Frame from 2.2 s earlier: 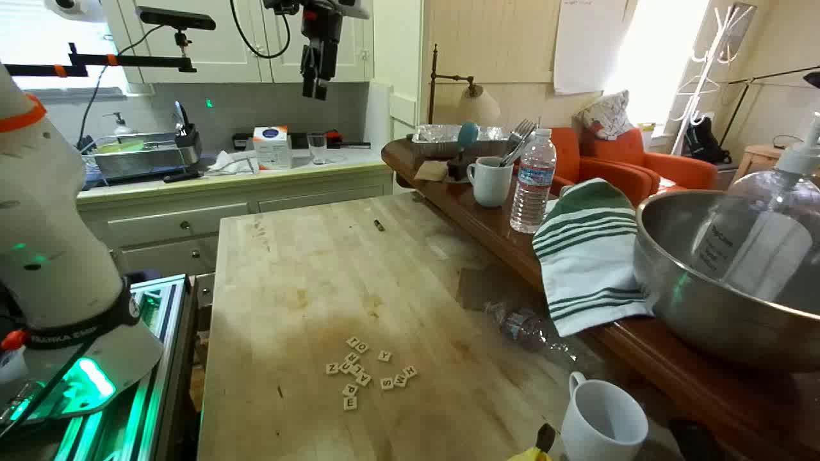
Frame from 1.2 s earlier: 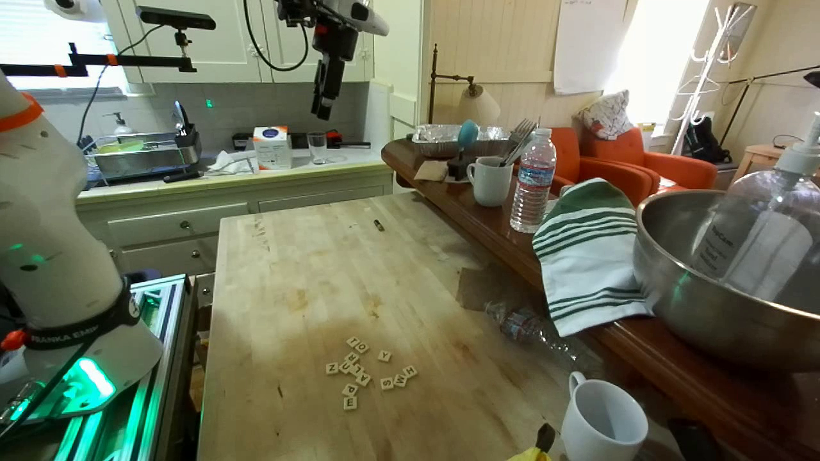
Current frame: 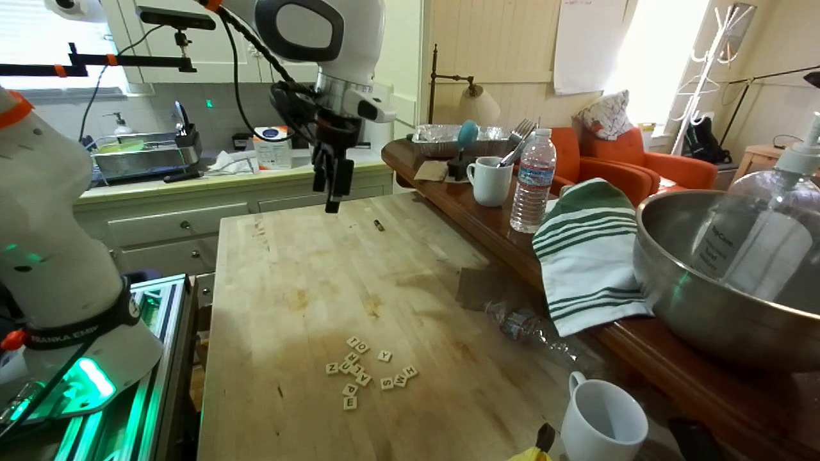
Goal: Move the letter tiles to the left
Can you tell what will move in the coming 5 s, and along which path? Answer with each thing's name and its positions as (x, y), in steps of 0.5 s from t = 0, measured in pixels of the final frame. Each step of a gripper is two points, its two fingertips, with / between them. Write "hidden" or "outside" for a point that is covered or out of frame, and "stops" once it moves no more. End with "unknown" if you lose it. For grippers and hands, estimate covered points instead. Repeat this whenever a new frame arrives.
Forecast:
gripper: (332, 213)/(319, 194) (344, 245)/(327, 223) (334, 300)/(315, 271) (334, 310)/(315, 281) (345, 321)/(322, 294) (350, 331)/(330, 312) (354, 334)/(350, 330) (357, 337)/(357, 337) (357, 338)/(357, 337) (358, 336)/(357, 336) (359, 326)/(358, 326)

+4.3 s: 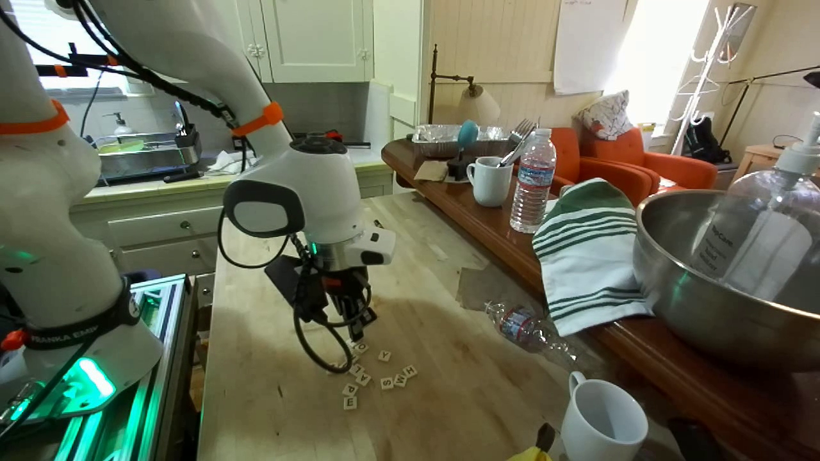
cream letter tile: (352, 342) (354, 333) (355, 323) (355, 309) (352, 299) (353, 297) (354, 296) (354, 296) hidden hidden hidden
gripper: (357, 337)/(357, 337) (358, 329)/(358, 329) (359, 321)/(358, 320) (357, 308)/(357, 308) (355, 298)/(354, 298) (354, 296)/(354, 296) (354, 294)/(354, 294) (358, 285)/(358, 284) (360, 293)/(359, 293) (359, 318)/(359, 318) (356, 340)/(356, 339)

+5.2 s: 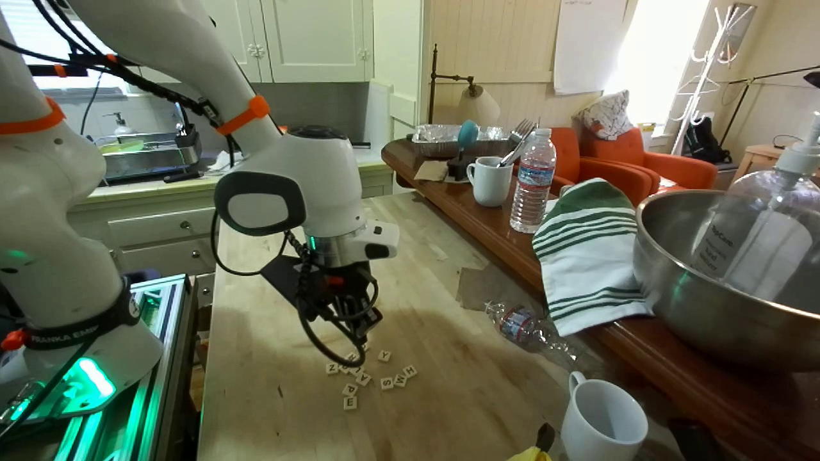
cream letter tile: (361, 347) (361, 345) (361, 344) (361, 337) (361, 326) (361, 316) (361, 309) (360, 304) stops
gripper: (360, 343)/(360, 343) (359, 349)/(359, 348) (361, 342)/(360, 342) (361, 332)/(361, 332) (362, 321)/(361, 320) (362, 311)/(361, 311) (362, 304)/(362, 304) stops

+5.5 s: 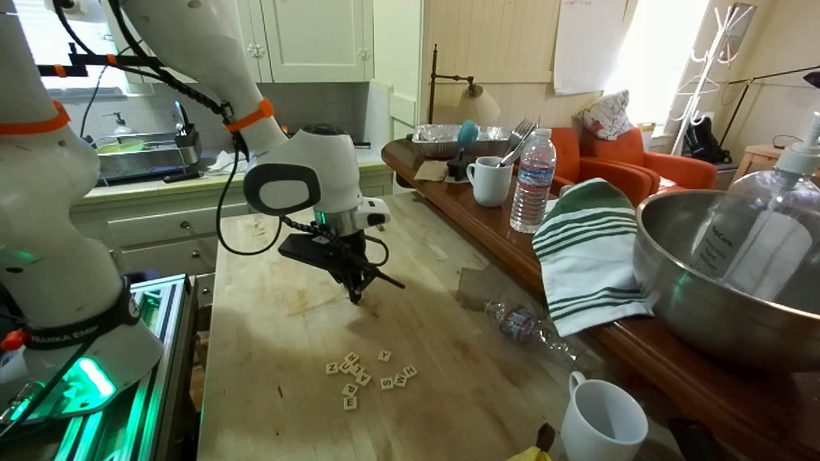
gripper: (356, 300)/(356, 300) (355, 299)/(355, 299) (355, 300)/(355, 299) (355, 299)/(355, 299) (351, 299)/(351, 299) (351, 299)/(351, 299) (351, 298)/(351, 298) (350, 298)/(350, 297) (348, 294)/(348, 294) (357, 283)/(356, 283) (367, 294)/(366, 294)

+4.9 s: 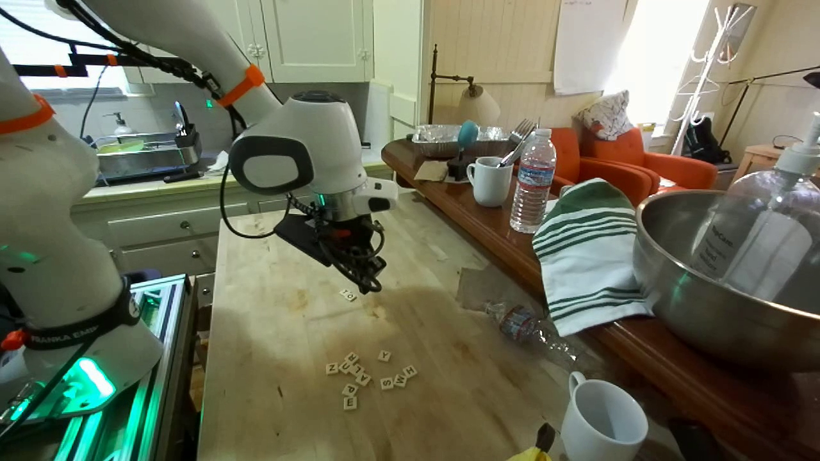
gripper: (366, 291)/(366, 291) (366, 315)/(366, 315) (369, 332)/(369, 332) (374, 342)/(374, 342) (374, 343)/(374, 343) (379, 341)/(379, 341) (386, 350)/(385, 350) (387, 356)/(387, 355) (388, 355)/(387, 355) (387, 350)/(386, 350) (382, 339)/(381, 339)

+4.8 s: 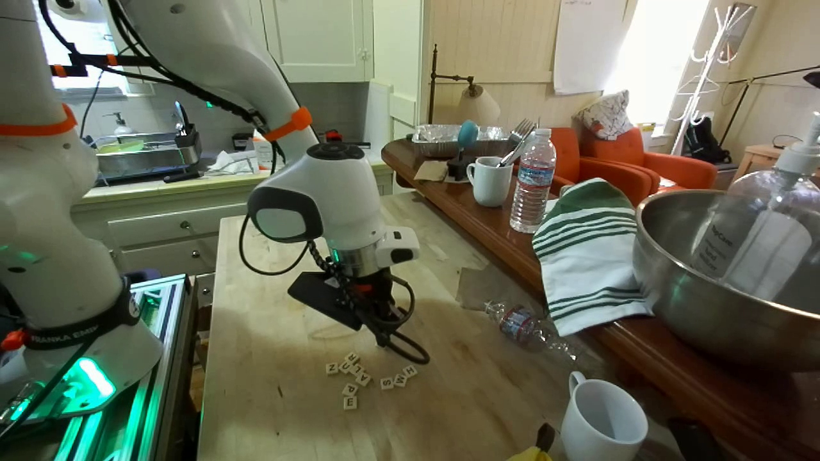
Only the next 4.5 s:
cream letter tile: (382, 344) (376, 334) (370, 324) (364, 315) (362, 310) (360, 306) stops
gripper: (384, 343)/(384, 343) (377, 333)/(377, 333) (371, 324)/(370, 323) (365, 312)/(365, 312) (362, 303)/(362, 303) stops

